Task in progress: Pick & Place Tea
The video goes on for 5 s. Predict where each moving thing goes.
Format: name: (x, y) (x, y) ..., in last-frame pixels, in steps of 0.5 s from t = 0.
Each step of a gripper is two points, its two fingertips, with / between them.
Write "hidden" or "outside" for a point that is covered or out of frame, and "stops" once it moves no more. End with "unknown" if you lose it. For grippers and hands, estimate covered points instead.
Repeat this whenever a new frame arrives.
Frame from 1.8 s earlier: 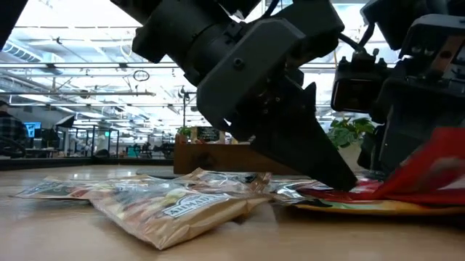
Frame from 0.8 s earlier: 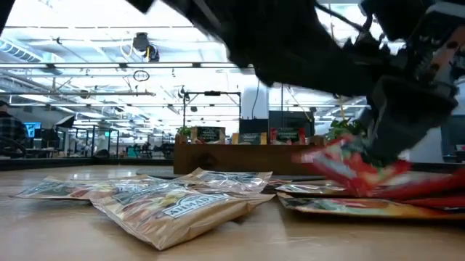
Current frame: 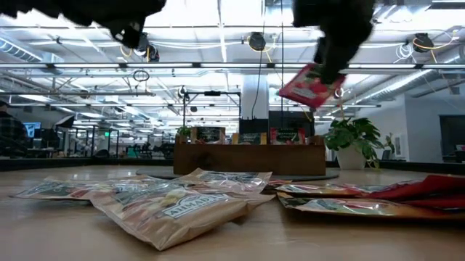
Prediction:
red tea packet: (312, 86) (295, 104) (288, 121) (288, 121) (292, 133) (288, 140) (285, 146) (286, 151) stops
left gripper: (161, 4)/(134, 44) (153, 31)/(128, 63) (150, 25)/(126, 61) (148, 33)/(126, 65) (147, 37)/(124, 67) (148, 38)/(125, 67) (148, 38)/(125, 67) (148, 59)/(122, 82) (148, 93)/(116, 106) (197, 128)/(179, 133) (221, 154)/(209, 154)
right gripper: (328, 81)/(324, 77) (305, 95)/(301, 92) (296, 111)/(293, 108) (296, 112)/(292, 109) (299, 125)/(295, 123) (292, 131)/(289, 128) (286, 137)/(283, 134) (280, 113)/(275, 102) (270, 74)/(266, 47) (282, 115)/(283, 84) (286, 160)/(288, 117)

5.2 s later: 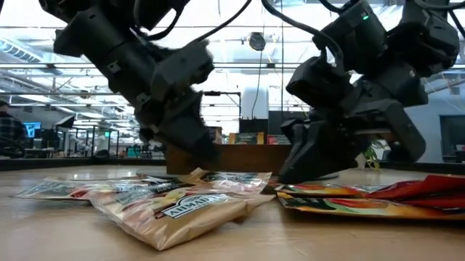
orange mango tea packet: (258, 183) (251, 183) hidden hidden hidden hidden hidden (226, 148) (224, 104) (231, 87) (236, 89)
beige tea packet: (222, 183) (222, 183) (221, 183) (220, 183) (220, 183) (220, 183) (221, 182) (214, 182) (206, 183) stops
left gripper: (215, 159)/(202, 158) (199, 170)/(190, 168) (195, 174)/(193, 168) (190, 178)/(196, 168) (197, 176)/(198, 169) (204, 174)/(201, 170) (210, 170)/(204, 169) (209, 128)/(203, 127) (209, 78)/(204, 76) (217, 65)/(212, 63) (222, 67)/(217, 65)
right gripper: (282, 181)/(284, 129) (269, 185)/(279, 128) (258, 177)/(272, 142) (248, 170)/(266, 156) (248, 170)/(266, 156) (248, 170)/(266, 156) (250, 169)/(268, 156) (257, 119)/(285, 97) (261, 64)/(299, 56) (261, 59)/(296, 83) (257, 66)/(289, 91)

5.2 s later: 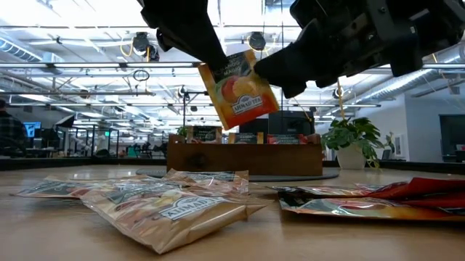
orange mango tea packet: (238, 90) (241, 87) (247, 72) (254, 49) (251, 53) (246, 67) (243, 76) (244, 83) (246, 94) (245, 97) (245, 102)
left gripper: (224, 68)/(219, 66) (216, 61)/(217, 54) (213, 47)/(220, 36) (230, 31)/(233, 25) (236, 33)/(231, 34) (229, 53)/(224, 53) (226, 63)/(222, 62) (228, 70)/(223, 69) (230, 80)/(225, 78) (208, 80)/(205, 77) (173, 79)/(170, 75)
right gripper: (256, 69)/(286, 94) (254, 71)/(274, 83) (262, 59)/(268, 60) (270, 38)/(276, 40) (270, 42)/(282, 48) (271, 59)/(300, 75) (264, 57)/(296, 84) (254, 57)/(285, 85) (247, 77)/(281, 91) (246, 82)/(272, 91) (247, 89)/(261, 93)

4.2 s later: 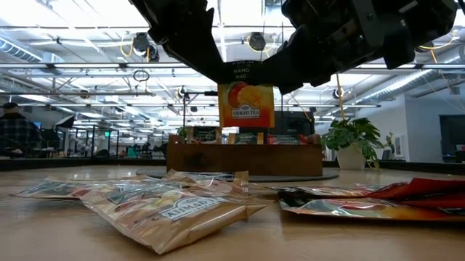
orange mango tea packet: (246, 94) (245, 99) (245, 105) (245, 124) (244, 140) (244, 144) (244, 147) stops
beige tea packet: (206, 183) (206, 183) (206, 183) (206, 183) (206, 183) (206, 183) (206, 183) (206, 183) (206, 183) (204, 194) (213, 195)
beige tea packet: (171, 212) (171, 212) (171, 212) (171, 212) (171, 212) (171, 212) (171, 212) (171, 212) (171, 212) (192, 181) (199, 168)
left gripper: (230, 80)/(225, 78) (194, 80)/(191, 76) (159, 79)/(156, 75) (142, 82)/(141, 77) (141, 85)/(140, 79) (142, 86)/(141, 80) (144, 88)/(142, 82) (146, 90)/(144, 84) (141, 111)/(135, 108) (171, 168)/(163, 165) (175, 182)/(167, 179)
right gripper: (245, 78)/(279, 90) (246, 85)/(268, 92) (247, 91)/(257, 94) (246, 113)/(251, 112) (245, 129)/(249, 128) (258, 117)/(262, 112) (280, 90)/(283, 80) (302, 64)/(304, 48) (275, 105)/(296, 122) (263, 160)/(283, 162) (260, 165)/(280, 173)

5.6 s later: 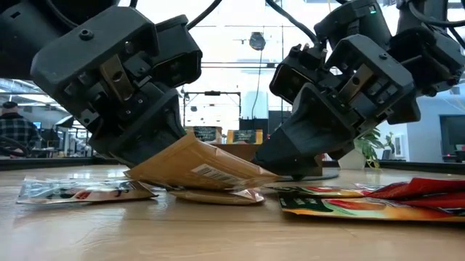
beige tea packet: (216, 194) (216, 193) (226, 183) (242, 166) (209, 110) (198, 119) (200, 145) (202, 154) stops
beige tea packet: (200, 167) (201, 167) (198, 182) (192, 207) (192, 211) stops
orange mango tea packet: (323, 191) (323, 191) (330, 190) (340, 188) stops
left gripper: (177, 182)/(168, 179) (180, 182)/(171, 179) (189, 143)/(163, 147) (201, 78)/(147, 94) (68, 74)/(47, 76) (36, 83)/(28, 81) (71, 101)/(63, 100) (94, 107)/(89, 104) (116, 93)/(99, 97) (230, 68)/(178, 92) (343, 133)/(332, 132)
right gripper: (253, 164)/(276, 176) (249, 164)/(266, 175) (253, 158)/(264, 163) (263, 149)/(267, 144) (224, 96)/(228, 92) (209, 109)/(212, 106) (209, 131)/(213, 128) (226, 103)/(231, 100) (303, 42)/(305, 36) (387, 116)/(373, 91) (377, 147)/(363, 113)

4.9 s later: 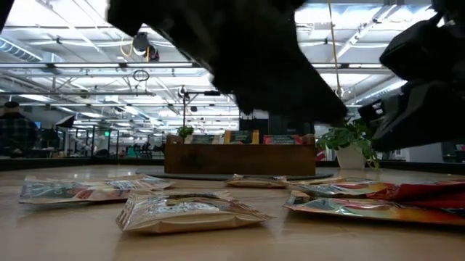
orange mango tea packet: (373, 210) (316, 204) (285, 200) (288, 203) stops
orange mango tea packet: (340, 188) (339, 187) (333, 186) (333, 186) (333, 186) (333, 185) (330, 185) (314, 186) (299, 186) (287, 187) (287, 187)
red tea packet: (423, 191) (429, 193) (414, 191) (414, 191) (413, 192) (412, 192) (410, 193) (406, 193) (402, 194) stops
left gripper: (343, 118)/(331, 118) (344, 190)/(336, 186) (324, 193)/(317, 188) (336, 164)/(328, 160) (308, 132)/(301, 129) (280, 100)/(273, 98) (265, 76)/(258, 75) (300, 84)/(292, 85) (335, 93)/(325, 94) (364, 107)/(354, 109) (368, 145)/(359, 144)
right gripper: (375, 146)/(362, 112) (387, 152)/(366, 115) (383, 150)/(364, 114) (384, 158)/(360, 123) (369, 165)/(349, 125) (355, 171)/(337, 127) (342, 174)/(328, 129) (340, 161)/(330, 128) (338, 148)/(332, 128) (342, 143)/(339, 129) (374, 170)/(369, 134)

